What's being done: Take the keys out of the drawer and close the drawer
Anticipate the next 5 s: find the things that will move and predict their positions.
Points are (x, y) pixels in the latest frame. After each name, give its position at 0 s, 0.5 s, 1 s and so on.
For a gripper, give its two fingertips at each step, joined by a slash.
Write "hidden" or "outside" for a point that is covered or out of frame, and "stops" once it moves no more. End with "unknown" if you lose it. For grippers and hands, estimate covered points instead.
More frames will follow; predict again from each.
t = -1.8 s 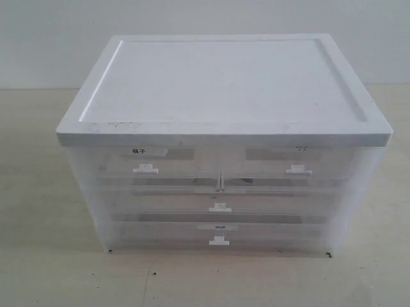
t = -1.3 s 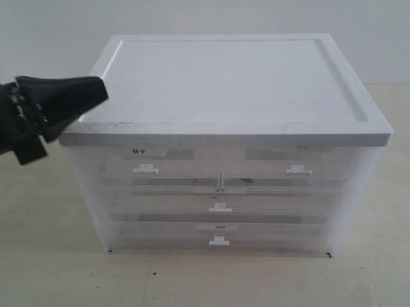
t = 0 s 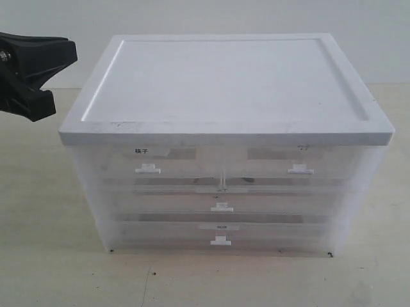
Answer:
bunch of keys with blue fob: hidden hidden hidden hidden hidden hidden (224, 185) hidden hidden (238, 197) (238, 197)
wide translucent drawer: (222, 201) (222, 201) (222, 201) (222, 201) (222, 200) (222, 200) (223, 207) (223, 214) (224, 221) stops
robot's left gripper: (72, 47)/(75, 49) (76, 54)/(79, 56) (78, 53)/(81, 54) (78, 53)/(81, 55) (78, 53)/(81, 55) (82, 59)/(85, 61) (92, 72)/(94, 73) (91, 71)/(94, 72) (91, 71)/(94, 72) (94, 67)/(96, 69) (94, 66)/(96, 68)
robot's right gripper: outside (402, 63)/outside (237, 227)/(236, 189) (218, 239)/(215, 205) (220, 231)/(217, 199) (225, 209)/(225, 207) (231, 225)/(231, 224) (233, 265)/(233, 265) (235, 251)/(242, 197) (253, 247)/(252, 203) (251, 253)/(249, 205)

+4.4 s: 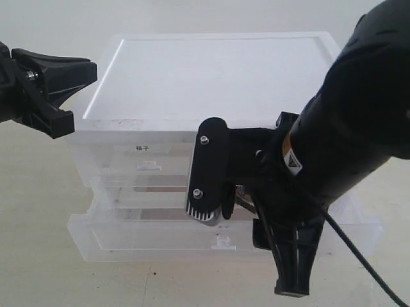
wide translucent drawer: (224, 221) (224, 221) (225, 223) (225, 225) (225, 230) (231, 254) (235, 267) stops
white plastic drawer cabinet: (225, 140) (225, 140) (225, 140) (225, 140) (225, 140) (228, 148) stops
robot's left gripper: (94, 67)/(96, 69) (94, 67)/(96, 68) (94, 66)/(97, 68) (94, 66)/(97, 68) (94, 66)/(97, 68) (101, 77)/(104, 78) stops
robot's right gripper: (260, 247)/(261, 203) (249, 247)/(248, 199) (244, 260)/(240, 209) (252, 282)/(245, 228) (247, 256)/(247, 253) (264, 301)/(263, 297) outside/(249, 298) outside/(253, 293) outside outside/(241, 275) (238, 247)/(263, 207)

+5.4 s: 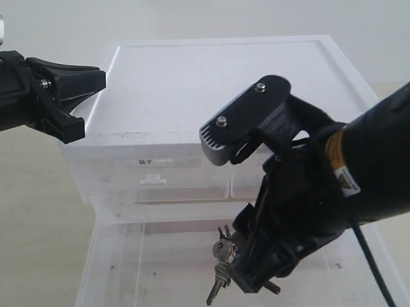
bunch of keys with blue fob: (237, 263) (235, 260) (234, 257) (233, 256) (235, 255) (241, 248) (248, 233) (262, 194) (322, 178) (398, 217) (383, 258)
robot's left gripper: (103, 76)/(105, 77) (103, 75)/(105, 76) (103, 75)/(105, 76) (103, 75)/(105, 76) (103, 76)/(105, 77) (103, 76)/(106, 77) (103, 76)/(106, 77) (117, 83)/(119, 85) (168, 164)/(168, 170) (203, 211)/(203, 218) (203, 211)/(203, 218)
robot's right gripper: (239, 242)/(274, 201) (234, 273)/(273, 241) (244, 267)/(247, 264) (263, 240)/(263, 240) (206, 282)/(243, 244) (233, 260)/(240, 252) (255, 226)/(257, 224) (277, 176)/(279, 174) (350, 136)/(352, 135) outside outside

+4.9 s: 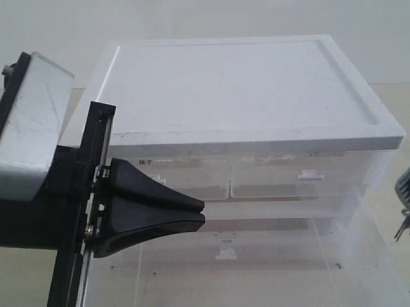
bunch of keys with blue fob: (408, 229) (359, 288) stops
wide translucent drawer: (238, 266) (238, 266) (239, 265) (236, 257) (229, 237) (229, 220) (229, 209) (235, 202) (242, 196) stops
white plastic drawer cabinet: (228, 150) (228, 150) (228, 150) (228, 147) (229, 142) (229, 142) (229, 142) (235, 141) (243, 139) stops
robot's left gripper: (203, 211)/(203, 218) (212, 250)/(212, 258) outside outside (225, 276)/(227, 281) (200, 216)/(202, 220) (204, 237)/(205, 241) (195, 206)/(197, 209) (224, 275)/(225, 279) (197, 266)/(198, 270) (199, 240)/(200, 243)

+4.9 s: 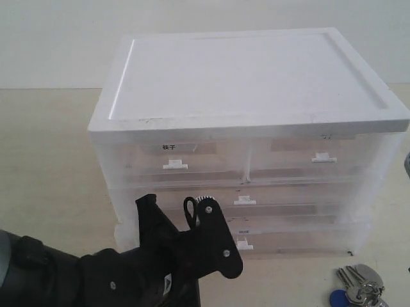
robot's left gripper: (196, 249)/(197, 252) (203, 228)/(205, 231) (218, 237)/(220, 240) outside outside outside outside outside (386, 293)/(389, 297) (361, 272)/(364, 276) (198, 133)/(201, 139)

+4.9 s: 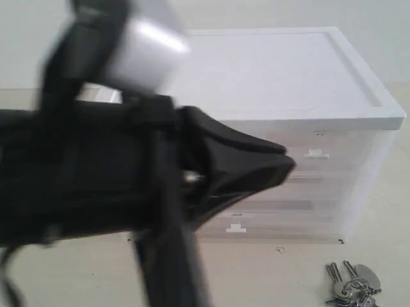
robot's left gripper: (287, 159)/(290, 164) outside outside outside outside outside stops
robot's right gripper: outside outside outside outside outside outside outside outside outside outside (387, 238)/(387, 237)

